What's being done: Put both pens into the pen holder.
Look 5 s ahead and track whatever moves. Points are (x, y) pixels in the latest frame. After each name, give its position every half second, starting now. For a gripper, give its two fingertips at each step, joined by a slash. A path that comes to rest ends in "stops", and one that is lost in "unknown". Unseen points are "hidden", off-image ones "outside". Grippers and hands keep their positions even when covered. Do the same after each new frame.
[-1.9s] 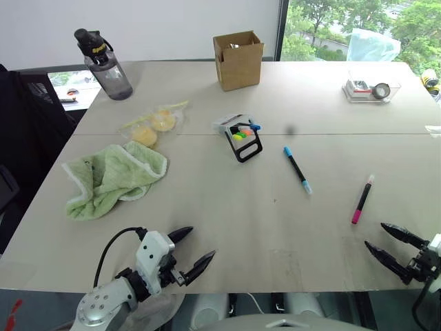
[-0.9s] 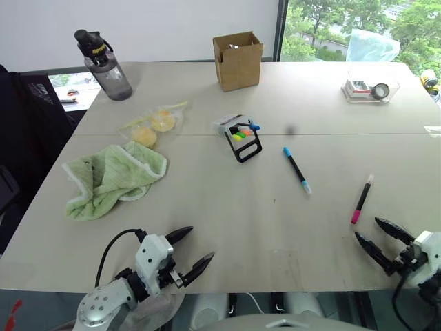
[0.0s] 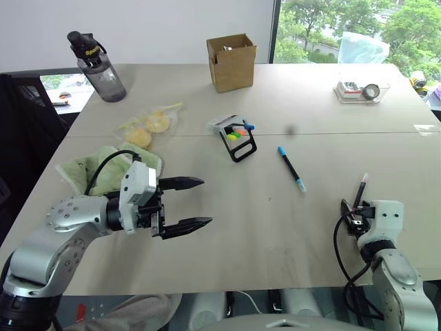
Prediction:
black pen with pink cap: (358, 197) (349, 192) (305, 163) (279, 154) (274, 155) (257, 138) (253, 130) (245, 130) (238, 129) (232, 128) (232, 128)
left gripper: (205, 181)/(212, 219) (208, 177)/(215, 216) (249, 141)/(257, 156) (273, 135)/(276, 140) (273, 134)/(276, 138) (275, 126)/(279, 134) (267, 126)/(268, 138) (261, 126)/(262, 138) (253, 117)/(261, 139) (247, 111)/(266, 143) (248, 135)/(265, 163)
right gripper: (344, 200)/(363, 202) (348, 201)/(354, 201) (309, 178)/(315, 175) (284, 173)/(293, 166) (297, 186)/(314, 168) (357, 193)/(374, 175) (362, 185)/(378, 165) (359, 183)/(375, 164) (346, 189)/(363, 172) (322, 195)/(341, 181) (316, 187)/(329, 178)

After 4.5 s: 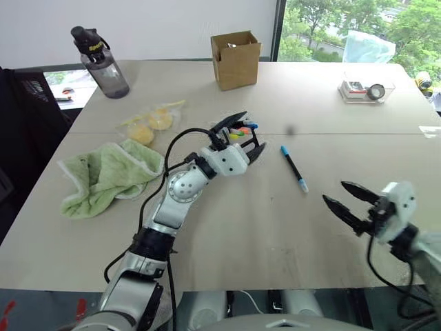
black pen with blue cap: (294, 170) (296, 168) (297, 166) (300, 157) (278, 156) (265, 172) (260, 180) (263, 175) (265, 178) (262, 179) (255, 168)
left gripper: (247, 111)/(266, 143) (248, 135)/(265, 163) (248, 159)/(265, 184) (255, 159)/(269, 173) (266, 138)/(271, 141) (268, 134)/(271, 135) (264, 139)/(268, 141) (239, 156)/(249, 161) (225, 174)/(237, 187) (242, 166)/(251, 173) (252, 159)/(256, 160)
right gripper: (322, 195)/(341, 181) (316, 187)/(329, 178) (309, 180)/(317, 176) (307, 174)/(312, 171) (291, 178)/(296, 173) (283, 189)/(293, 175) (281, 193)/(298, 171) (274, 195)/(293, 175) (275, 188)/(287, 176) (274, 194)/(278, 190) (267, 189)/(272, 184)

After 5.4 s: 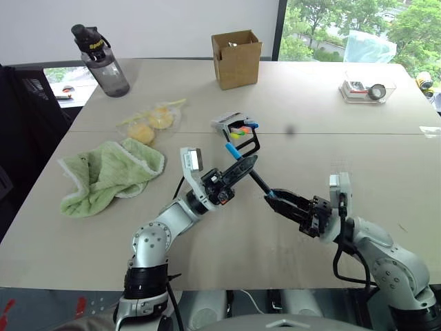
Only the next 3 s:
black pen with blue cap: (251, 172) (241, 145) (238, 128) (245, 129) (247, 130) (241, 127) (232, 126)
left gripper: (255, 156)/(258, 157) (251, 125)/(255, 129) (253, 110)/(257, 117) (261, 118)/(264, 125) (264, 122)/(267, 128) (258, 113)/(267, 129) (248, 110)/(267, 139)
right gripper: (265, 197)/(270, 190) (321, 193)/(331, 182) (357, 191)/(370, 176) stops

